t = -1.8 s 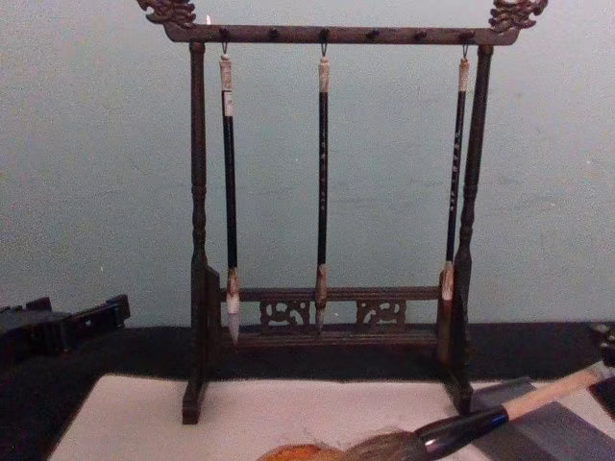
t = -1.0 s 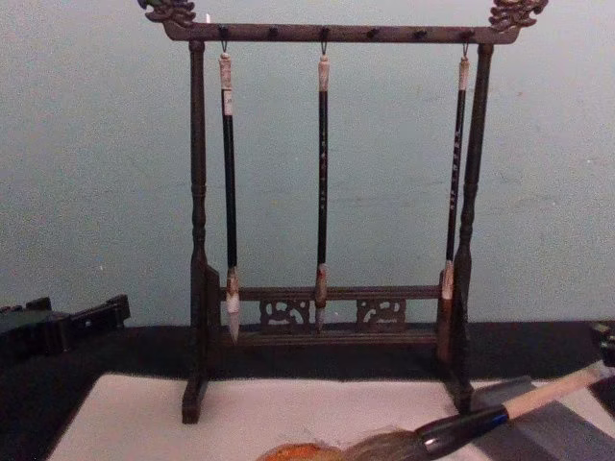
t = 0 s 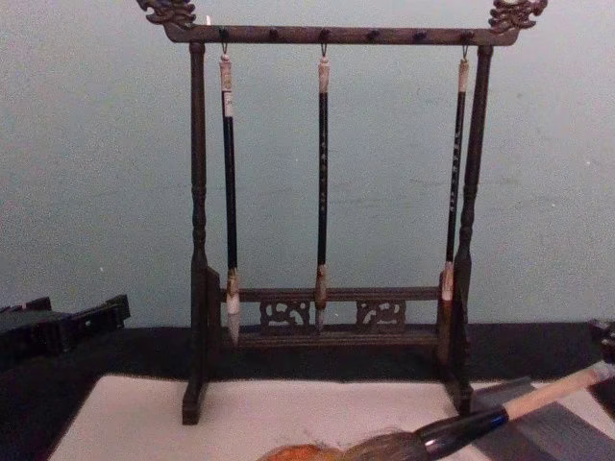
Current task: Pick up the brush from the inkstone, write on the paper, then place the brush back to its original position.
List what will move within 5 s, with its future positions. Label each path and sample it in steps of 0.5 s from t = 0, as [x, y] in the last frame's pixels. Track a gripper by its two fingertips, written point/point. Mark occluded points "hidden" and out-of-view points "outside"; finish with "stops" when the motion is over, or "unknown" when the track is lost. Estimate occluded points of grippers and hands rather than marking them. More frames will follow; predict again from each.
right gripper: [593, 331]/[613, 334] [599, 320]/[613, 325] [611, 334]/[613, 340] outside outside outside outside outside [594, 328]/[613, 385] [587, 328]/[607, 389] [583, 330]/[602, 391]

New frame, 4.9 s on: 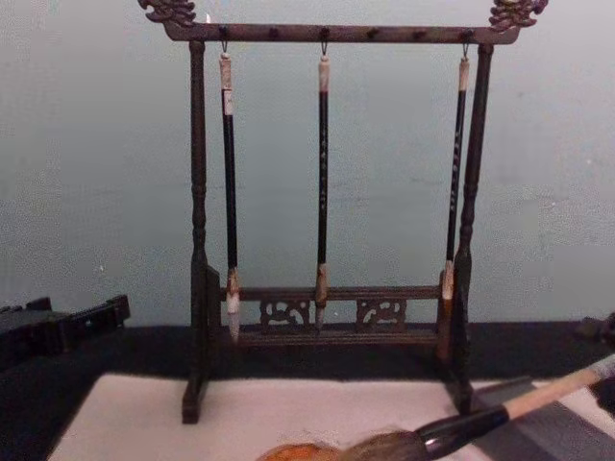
large wooden-handled calligraphy brush: [463, 430] [463, 430] [463, 430] [463, 432] [464, 433] [468, 424] [481, 384] [459, 370] [425, 362] [372, 355] [320, 366]
right gripper: [582, 328]/[602, 392] [584, 334]/[604, 385] [587, 341]/[605, 376] [590, 352]/[598, 360] [591, 352]/[598, 360] [596, 342]/[603, 349] [612, 301]/[613, 307] [583, 250]/[579, 253] [535, 207]/[527, 206] [449, 201]/[441, 199] [377, 209]/[368, 208]

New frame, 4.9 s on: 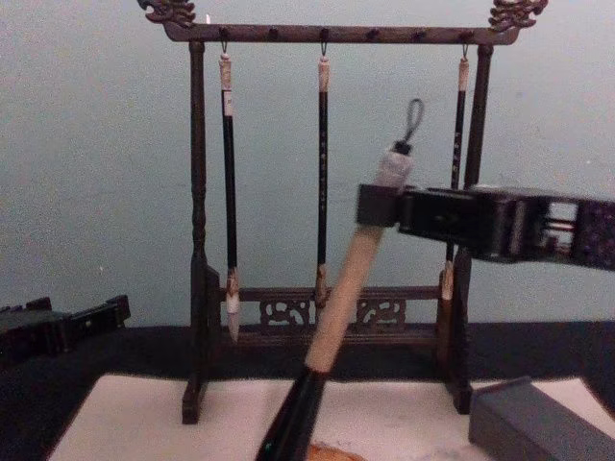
large wooden-handled calligraphy brush: [319, 363] [322, 376] [325, 390] [329, 403] [334, 385] [340, 368] [345, 350] [334, 400] [392, 400] [408, 369] [331, 325]
right gripper: [377, 206]/[368, 205] [378, 224]/[369, 224] [379, 243]/[370, 243] [380, 261]/[371, 262] [397, 234]/[388, 234] [414, 207]/[406, 206] [431, 180]/[423, 178] [409, 245]/[400, 245] [468, 250]/[460, 250] [493, 215]/[485, 214] [427, 163]/[419, 160]

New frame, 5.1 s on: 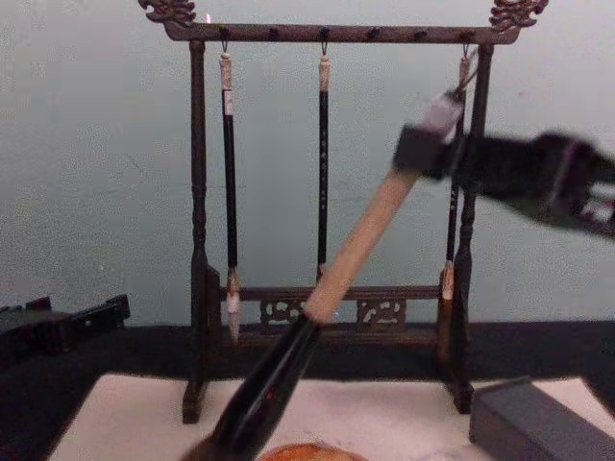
large wooden-handled calligraphy brush: [315, 316] [339, 381] [375, 426] [437, 379] [438, 291] [432, 278] [443, 328] [446, 351] [444, 355] [440, 362] [440, 385]
right gripper: [414, 153]/[406, 149] [423, 224]/[415, 222] [447, 276]/[439, 276] [520, 233]/[512, 231] [552, 148]/[544, 144] [556, 150]/[549, 145] [557, 223]/[550, 218] [558, 257]/[551, 251] [559, 263]/[552, 258] [557, 271]/[550, 266] [555, 296]/[549, 292]

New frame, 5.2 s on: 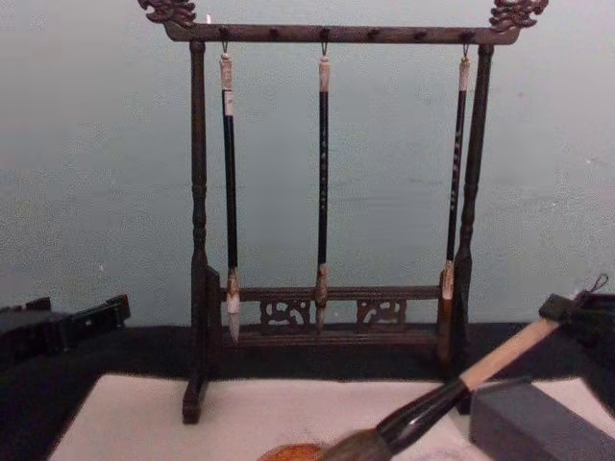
large wooden-handled calligraphy brush: [442, 399] [446, 408] [450, 416] [456, 417] [461, 418] [478, 427] stops
right gripper: [555, 310]/[549, 306] [558, 319]/[557, 319] [559, 325]/[569, 331] [557, 319]/[592, 345] [554, 314]/[613, 359] [576, 321]/[613, 370] [573, 345]/[613, 391] [571, 362]/[603, 388] [605, 354]/[612, 385] outside outside

